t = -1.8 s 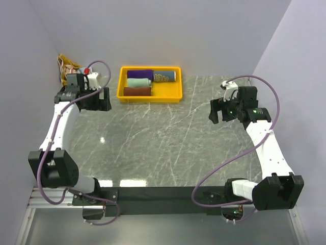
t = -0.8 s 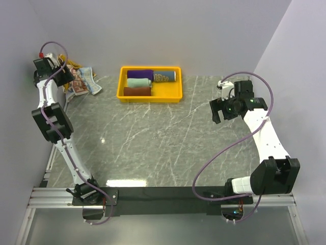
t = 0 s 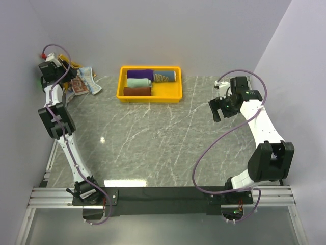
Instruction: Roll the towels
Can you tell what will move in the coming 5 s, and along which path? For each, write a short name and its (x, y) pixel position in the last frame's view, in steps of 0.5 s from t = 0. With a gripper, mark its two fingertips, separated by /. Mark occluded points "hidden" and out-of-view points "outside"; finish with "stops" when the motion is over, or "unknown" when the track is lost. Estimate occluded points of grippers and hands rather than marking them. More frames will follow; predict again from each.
RABBIT print towel: (83, 82) (83, 82) (71, 70) (61, 58) (69, 57) (115, 85) (171, 126) (158, 151) (152, 152) (151, 149) (150, 147)
robot's left gripper: (68, 75)/(76, 72) (72, 74)/(73, 74) (66, 61)/(66, 61) (36, 16)/(36, 16) (49, 17)/(49, 17) (115, 64)/(115, 64) (152, 88)/(152, 88) (126, 143)/(126, 143) (121, 138)/(121, 138) (122, 131)/(122, 131) (122, 127)/(122, 127)
robot's right gripper: (215, 120)/(230, 114) (216, 121)/(231, 114) (215, 121)/(229, 114) (215, 118)/(230, 112) (214, 116)/(229, 110) (217, 116)/(232, 109) (223, 117)/(237, 111) (212, 134)/(221, 129) (201, 140)/(210, 133) (199, 151)/(203, 146) (201, 155)/(206, 149)

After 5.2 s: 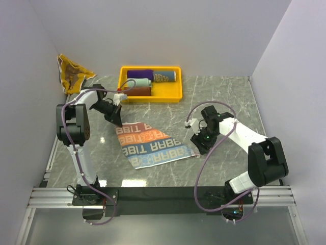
RABBIT print towel: (150, 146) (150, 144) (157, 141) (164, 138) (168, 139) (167, 140) (167, 140) (167, 140) (168, 140) (168, 135) (169, 122)
robot's left gripper: (122, 126)/(122, 126) (123, 122)/(123, 122) (115, 117)/(119, 125) (144, 152)/(139, 163) (149, 157)/(149, 157) (149, 126)/(149, 126) (142, 119)/(145, 124) (157, 144)/(158, 150) (161, 146)/(161, 147) (155, 134)/(155, 134) (126, 106)/(126, 106)
robot's right gripper: (201, 154)/(205, 147) (197, 155)/(198, 153) (207, 133)/(207, 133) (207, 136)/(207, 136) (209, 137)/(209, 137) (210, 140)/(210, 140) (209, 141)/(209, 141) (208, 143)/(208, 143) (208, 142)/(208, 142) (210, 137)/(210, 137) (222, 121)/(222, 121)

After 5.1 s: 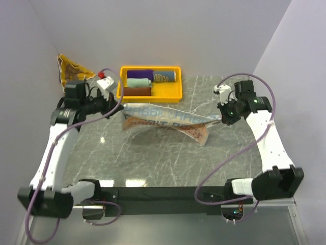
RABBIT print towel: (169, 120) (166, 132) (164, 134) (164, 134) (161, 135) (159, 133) (159, 132) (160, 133) (162, 134) stops
robot's left gripper: (124, 107)/(124, 107) (122, 121)/(122, 121) (116, 115)/(121, 116) (124, 128)/(126, 129) (125, 144)/(125, 144) (119, 130)/(120, 130) (116, 147)/(117, 147) (113, 150)/(113, 150) (107, 140)/(112, 142) (109, 110)/(115, 110) (111, 109)/(116, 110)
robot's right gripper: (224, 122)/(224, 122) (227, 128)/(227, 128) (210, 115)/(220, 108) (209, 132)/(211, 132) (205, 148)/(206, 147) (201, 150)/(203, 149) (203, 151)/(205, 150) (208, 153)/(210, 152) (202, 144)/(209, 140) (206, 114)/(213, 113) (204, 115)/(210, 115)

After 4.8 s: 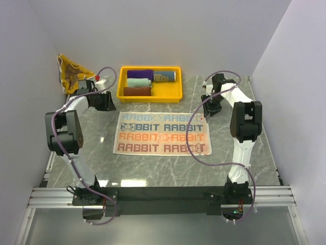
robot's left gripper: (111, 109)/(116, 109) (112, 111)/(118, 111) (119, 112)/(124, 112) (121, 112)/(122, 112) (121, 111)/(121, 111) (118, 108)/(118, 108) (120, 112)/(125, 113) (120, 110)/(124, 111) (122, 110)/(123, 110) (122, 109)/(122, 109) (114, 108)/(114, 108)
robot's right gripper: (205, 117)/(210, 116) (204, 115)/(208, 114) (204, 115)/(204, 115) (204, 116)/(204, 116) (204, 115)/(204, 115) (206, 112)/(206, 112) (206, 114)/(206, 114) (205, 115)/(205, 115) (205, 115)/(205, 115) (205, 111)/(205, 111) (208, 118)/(208, 118)

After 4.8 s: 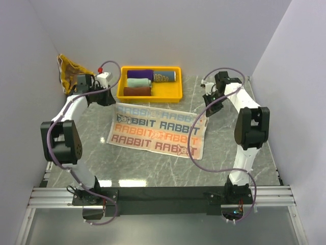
RABBIT print towel: (158, 130) (161, 143) (160, 134) (158, 133) (156, 134) (155, 136) (154, 137) (154, 138) stops
robot's left gripper: (115, 102)/(115, 102) (111, 123)/(111, 123) (111, 121)/(111, 121) (110, 118)/(110, 118) (109, 123)/(109, 123) (106, 119)/(106, 119) (106, 124)/(106, 124) (106, 128)/(106, 128) (106, 130)/(106, 130) (105, 140)/(108, 143) (102, 129)/(106, 132)
robot's right gripper: (208, 116)/(208, 116) (206, 132)/(206, 132) (205, 112)/(205, 112) (205, 112)/(205, 112) (204, 116)/(204, 116) (203, 112)/(203, 112) (199, 127)/(199, 127) (199, 130)/(199, 130) (200, 129)/(200, 129) (200, 137)/(202, 130) (206, 133)/(211, 126)

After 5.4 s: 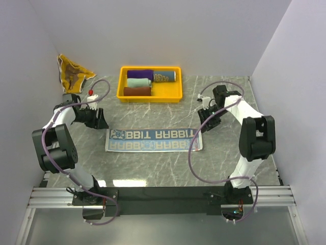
RABBIT print towel: (154, 140) (154, 140) (154, 140) (154, 139) (154, 135) (153, 132) (154, 130) (151, 129) (149, 128) (158, 128) (168, 127)
robot's left gripper: (102, 125)/(109, 127) (104, 128)/(109, 129) (106, 133)/(111, 133) (109, 130)/(109, 130) (109, 129)/(109, 129) (108, 122)/(108, 122) (107, 120)/(110, 119) (99, 115)/(106, 115) (100, 120)/(107, 120) (100, 119)/(108, 119) (100, 120)/(113, 119)
robot's right gripper: (202, 132)/(206, 130) (197, 135)/(201, 135) (197, 133)/(200, 133) (200, 130)/(200, 130) (200, 129)/(200, 129) (200, 127)/(200, 127) (200, 125)/(202, 126) (201, 122)/(207, 123) (191, 130)/(193, 130) (210, 127)/(210, 127) (198, 122)/(198, 122)

